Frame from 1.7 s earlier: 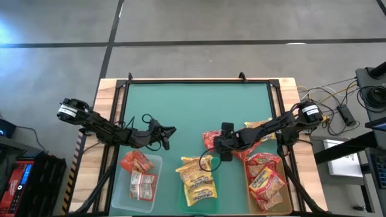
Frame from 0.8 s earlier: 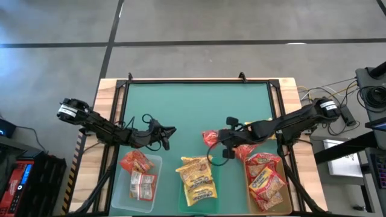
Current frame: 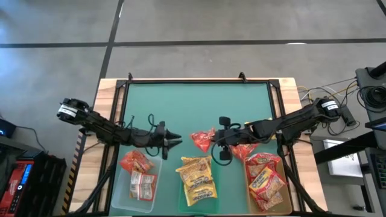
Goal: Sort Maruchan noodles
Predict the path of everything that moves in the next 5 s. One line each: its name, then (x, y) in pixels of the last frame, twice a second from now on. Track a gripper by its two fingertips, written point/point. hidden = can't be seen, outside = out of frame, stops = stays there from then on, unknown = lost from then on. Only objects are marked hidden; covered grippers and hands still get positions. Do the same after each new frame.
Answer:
red Maruchan noodle packet: (203, 139) (203, 140) (203, 140) (204, 140) (205, 141) (192, 152) (162, 174) (138, 187) (137, 191) stops
robot's left gripper: (181, 137)/(182, 141) (190, 135)/(191, 145) (200, 133)/(201, 143) (205, 134)/(207, 142) (206, 139)/(207, 142) (188, 138)/(189, 142) (152, 184)/(153, 186) (128, 190)/(131, 193) (129, 159)/(134, 164) (148, 144)/(152, 150) (148, 144)/(153, 150)
robot's right gripper: (210, 139)/(210, 138) (210, 138)/(210, 138) (210, 138)/(210, 138) (211, 138)/(211, 138) (212, 142)/(212, 139) (224, 135)/(226, 129) (228, 137)/(230, 132) (228, 139)/(230, 133) (234, 140)/(237, 134) (240, 141)/(244, 136) (243, 144)/(246, 140)

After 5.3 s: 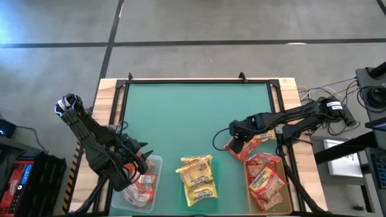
red Maruchan noodle packet: (242, 146) (235, 143) (227, 140) (215, 136) (207, 133) (209, 133) (212, 134) (209, 134) stops
robot's left gripper: (148, 144)/(153, 150) (148, 144)/(153, 150) (149, 143)/(153, 149) (150, 141)/(154, 147) (152, 135)/(157, 141) (168, 130)/(173, 135) (188, 125)/(191, 129) (191, 127)/(194, 129) (196, 127)/(200, 129) (203, 129)/(206, 130) (207, 134)/(210, 134)
robot's right gripper: (235, 144)/(238, 140) (242, 147)/(245, 143) (243, 150)/(245, 145) (214, 137)/(216, 132) (215, 135)/(217, 130) (218, 138)/(220, 133) (222, 139)/(224, 135) (216, 139)/(217, 134) (215, 139)/(216, 134) (215, 139)/(216, 134) (215, 135)/(216, 130)

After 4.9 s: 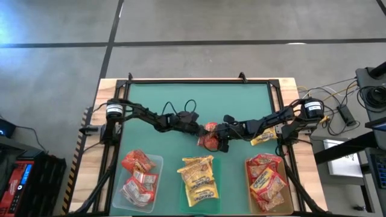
red Maruchan noodle packet: (209, 136) (201, 132) (192, 129) (155, 162) (136, 184) (132, 187) stops
robot's left gripper: (207, 133)/(210, 134) (207, 132)/(207, 132) (191, 123)/(192, 123) (154, 161)/(154, 161) (134, 180)/(134, 181) (127, 181)/(128, 182) (121, 175)/(123, 176) (126, 144)/(128, 145) (137, 127)/(139, 129) (152, 128)/(154, 130) (161, 125)/(163, 127)
robot's right gripper: (215, 136)/(216, 130) (216, 138)/(217, 133) (221, 137)/(222, 132) (222, 139)/(223, 134) (222, 139)/(223, 134) (222, 139)/(223, 134) (222, 139)/(223, 135) (222, 139)/(223, 135) (234, 137)/(236, 132) (257, 124)/(260, 119) (258, 119)/(261, 114)

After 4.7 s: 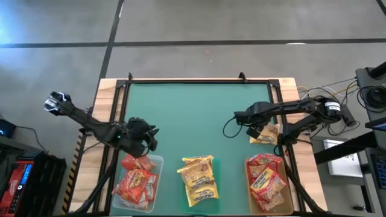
yellow Maruchan noodle packet: (265, 133) (265, 133) (264, 134) (263, 134) (258, 134) (236, 133) (229, 132) (225, 133) (211, 130) (209, 127) (210, 126)
robot's left gripper: (156, 127)/(158, 129) (162, 125)/(165, 127) (166, 125)/(169, 127) (168, 124)/(170, 126) (168, 125)/(171, 127) (169, 125)/(171, 127) (169, 125)/(171, 127) (171, 126)/(173, 128) (173, 126)/(175, 128) stops
robot's right gripper: (260, 125)/(263, 120) (260, 127)/(264, 123) (269, 136)/(272, 132) (266, 142)/(269, 138) (254, 145)/(257, 141) (227, 140)/(228, 135) (230, 139)/(232, 134) (240, 137)/(242, 132) (215, 140)/(215, 135) (226, 142)/(227, 138) (229, 144)/(230, 140)

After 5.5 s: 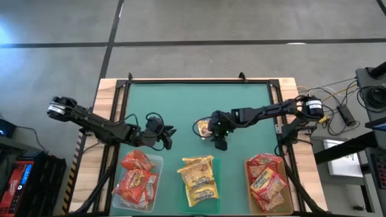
yellow Maruchan noodle packet: (210, 127) (210, 127) (209, 127) (209, 126) (210, 126) (209, 123) (208, 123) (207, 120) (207, 118) (206, 127) (203, 149)
robot's right gripper: (210, 141)/(211, 136) (210, 140)/(210, 135) (214, 143)/(214, 138) (202, 142)/(202, 137) (219, 143)/(220, 139) (216, 134)/(216, 129) (215, 134)/(214, 126) (212, 132)/(211, 122) (209, 128)/(210, 121) (209, 129)/(209, 129) (207, 149)/(207, 149)

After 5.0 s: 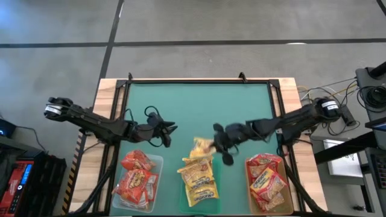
yellow Maruchan noodle packet: (203, 149) (205, 185) (207, 195) (210, 198) stops
robot's left gripper: (175, 124)/(177, 126) (175, 123)/(177, 125) (175, 124)/(176, 127) (162, 117)/(163, 120) (149, 109)/(150, 112) (152, 115)/(153, 117) (154, 118)/(155, 120) (153, 117)/(154, 119) (153, 117)/(154, 119) (151, 115)/(152, 116) (149, 114)/(150, 116)
robot's right gripper: (207, 149)/(207, 149) (212, 191)/(211, 190) (217, 188)/(212, 179) (223, 156)/(222, 145) (230, 146)/(230, 136) (232, 146)/(232, 137) (233, 145)/(233, 137) (234, 143)/(235, 135) (234, 143)/(235, 135) (236, 140)/(237, 133) (242, 135)/(241, 128)

